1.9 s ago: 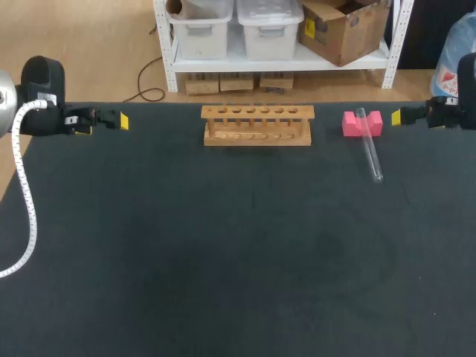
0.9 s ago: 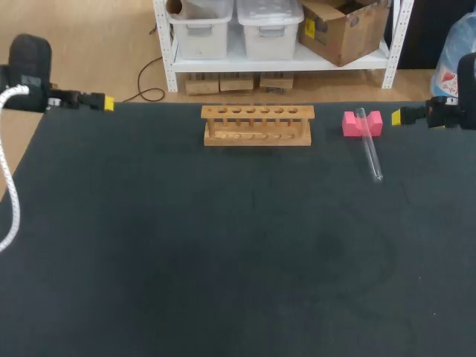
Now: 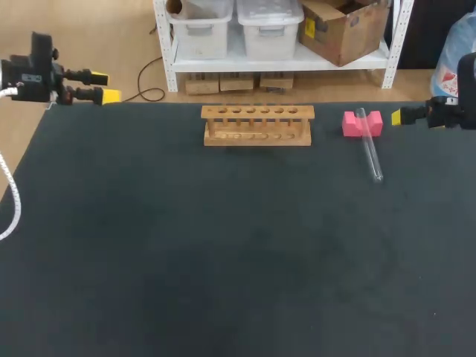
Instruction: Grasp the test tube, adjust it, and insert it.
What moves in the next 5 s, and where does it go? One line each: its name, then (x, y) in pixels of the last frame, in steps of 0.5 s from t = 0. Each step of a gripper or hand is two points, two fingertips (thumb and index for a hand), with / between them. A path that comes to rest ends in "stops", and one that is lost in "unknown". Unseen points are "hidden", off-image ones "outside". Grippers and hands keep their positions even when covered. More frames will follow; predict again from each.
robot's left gripper: (109, 81)/(119, 96) (125, 80)/(130, 96) stops
robot's right gripper: (395, 121)/(430, 123) (395, 121)/(430, 123) (395, 121)/(430, 123) (397, 123)/(432, 122) (381, 130)/(418, 126) (360, 141)/(399, 132) (353, 149)/(392, 139) (352, 152)/(390, 143) (353, 150)/(389, 142) (363, 148)/(380, 145) (364, 148)/(379, 145)

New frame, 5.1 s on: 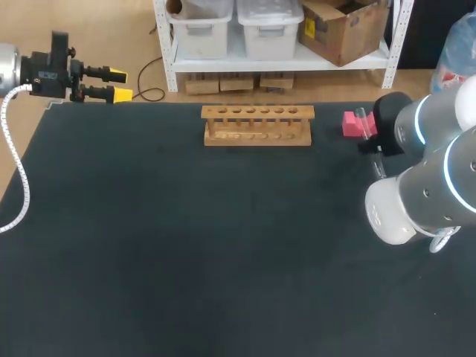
clear glass test tube: (371, 145) (371, 140) (370, 135) (343, 127) (316, 120) (296, 115) (289, 116) (288, 118) (286, 120) stops
hand on the left: outside outside outside outside outside outside outside outside (423, 18)/(419, 24) (414, 14)/(410, 19) (419, 23)/(417, 29)
robot's right gripper: (366, 148)/(377, 145) (369, 148)/(378, 147) (366, 137)/(375, 136) (343, 124)/(353, 125) (308, 121)/(318, 122) (291, 119)/(300, 119) (284, 121)/(293, 121) (283, 123)/(292, 123) (281, 124)/(290, 125) (277, 131)/(286, 132) (276, 133)/(285, 134)

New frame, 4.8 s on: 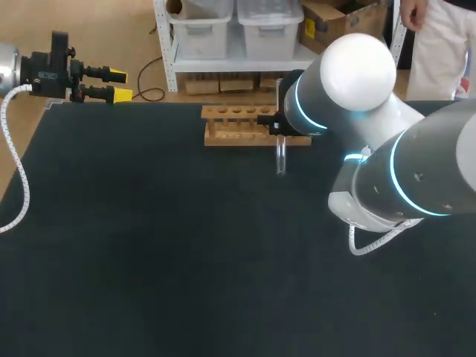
clear glass test tube: (281, 127) (285, 115) (290, 104) (298, 87) (299, 76) (300, 74) (298, 68) (295, 61) (293, 60) (290, 61) (288, 62)
hand on the left: (419, 24)/(416, 30) (421, 23)/(418, 29) (422, 21)/(419, 27) (436, 19)/(430, 23) (441, 18)/(433, 24) (322, 36)/(320, 46) (293, 35)/(288, 55) (294, 28)/(284, 59) outside outside outside
robot's right gripper: (277, 132)/(286, 132) (276, 134)/(285, 135) (279, 116)/(288, 117) (294, 92)/(303, 92) (294, 81)/(304, 81) (295, 81)/(304, 81) (293, 71)/(303, 71) (289, 62)/(299, 63) (287, 61)/(296, 62) (286, 63)/(296, 63) (284, 66)/(293, 67)

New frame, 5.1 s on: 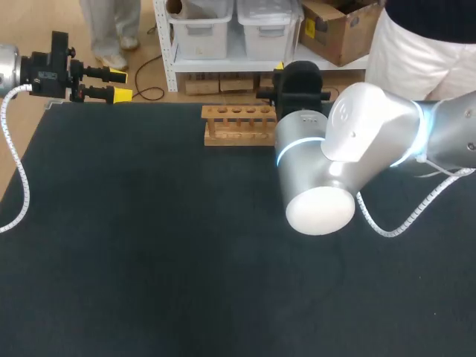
clear glass test tube: (287, 62) (288, 62) (287, 68) (291, 71) (289, 72) (288, 73) (287, 73) (289, 70) (281, 91) (278, 111) (279, 121)
hand on the left: outside outside outside (299, 19)/(284, 33) (291, 42)/(278, 60) (284, 65)/(272, 87) (311, 70)/(297, 78) outside outside outside outside
robot's right gripper: (283, 65)/(293, 66) (285, 66)/(295, 66) (282, 77)/(292, 77) (283, 77)/(293, 77) (283, 78)/(293, 77) (282, 77)/(293, 77) (282, 77)/(293, 77) (285, 71)/(296, 72) (274, 95)/(284, 95) (273, 116)/(283, 116) (275, 124)/(284, 124)

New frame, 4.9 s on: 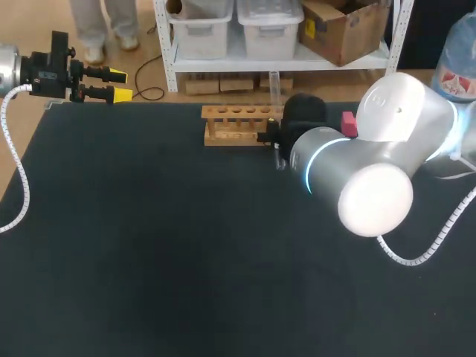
clear glass test tube: (278, 121) (280, 122) (280, 123) (280, 125) (280, 126) (279, 126) (279, 127) (279, 128) (282, 122) (286, 98) (290, 70)
robot's right gripper: (273, 124)/(282, 124) (276, 125)/(285, 125) (275, 126)/(284, 126) (275, 127)/(284, 127) (275, 129)/(283, 129) (275, 131)/(283, 131) (275, 132)/(283, 132) (274, 135)/(282, 134) (277, 129)/(285, 129) (282, 102)/(291, 102) (285, 75)/(295, 76)

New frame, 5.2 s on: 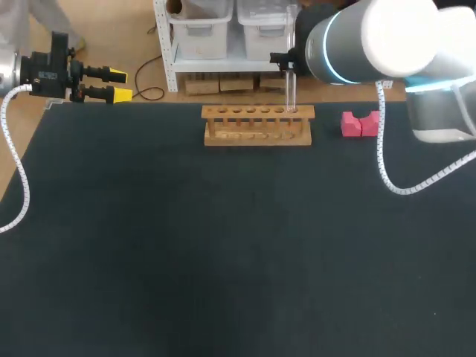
clear glass test tube: (292, 60) (289, 55) (289, 55) (289, 57) (289, 57) (287, 57) (287, 61) (291, 68) (289, 70) (288, 72) (286, 74)

